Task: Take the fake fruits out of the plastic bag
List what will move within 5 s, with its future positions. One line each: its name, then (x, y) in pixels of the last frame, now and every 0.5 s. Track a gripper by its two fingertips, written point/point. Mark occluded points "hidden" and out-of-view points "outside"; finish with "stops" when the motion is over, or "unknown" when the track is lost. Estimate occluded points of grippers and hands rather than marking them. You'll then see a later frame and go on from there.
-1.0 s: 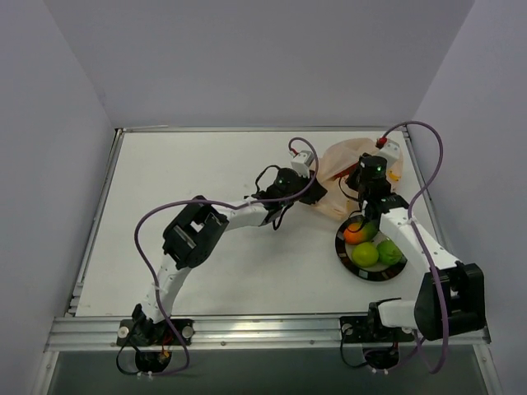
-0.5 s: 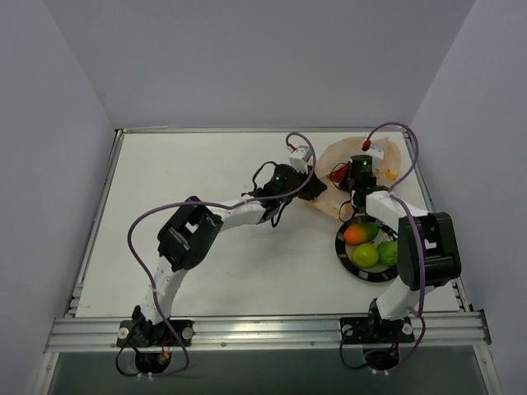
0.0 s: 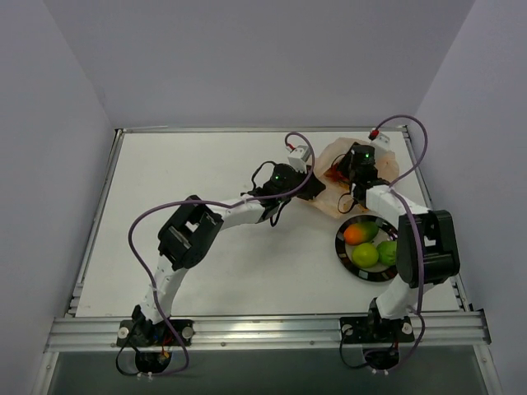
translucent peach plastic bag: (353, 175) (353, 173) (351, 172) (355, 170) (356, 166) (356, 157) (361, 142) (356, 148) (357, 144) (355, 149) (360, 152)
red lychee bunch with leaves: (343, 173) (343, 171) (343, 170) (343, 170) (345, 167) (346, 163) (343, 169) (336, 194) (326, 193) (376, 206) (376, 217)
left gripper: (325, 185)/(324, 188) (325, 185)/(324, 188) (325, 185)/(324, 188) (323, 182)/(321, 185) (324, 174)/(322, 178) (324, 172)/(322, 175) (326, 168)/(324, 172) (322, 171)/(320, 174) (324, 165)/(322, 168) (331, 167)/(330, 171) (337, 173)/(335, 176)
right gripper: (337, 169)/(352, 152) (337, 173)/(345, 158) (332, 170)/(342, 160) (335, 168)/(343, 160) (339, 170)/(347, 159) (343, 168)/(352, 158) (341, 174)/(352, 165) (332, 195)/(343, 184) (322, 199)/(335, 187) (365, 215)/(378, 204) (366, 223)/(377, 209)

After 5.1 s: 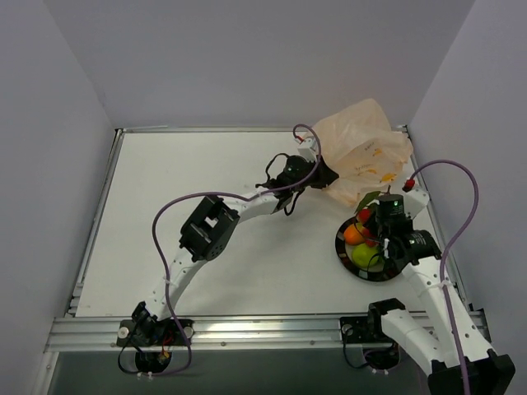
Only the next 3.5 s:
red lychee bunch with leaves: (375, 220) (380, 219) (381, 224) (384, 230) stops
left gripper: (338, 174)/(337, 178) (338, 175)/(337, 178) (338, 175)/(336, 178) (337, 177)/(335, 181) (334, 166)/(341, 179) (325, 145)/(342, 167) (295, 131)/(313, 150) (265, 146)/(277, 160)
right gripper: (365, 225)/(375, 210) (368, 224)/(381, 208) (364, 228)/(377, 213) (362, 229)/(386, 207) (369, 212)/(400, 187) (378, 195)/(404, 171) (386, 193)/(396, 171) (390, 199)/(399, 174)

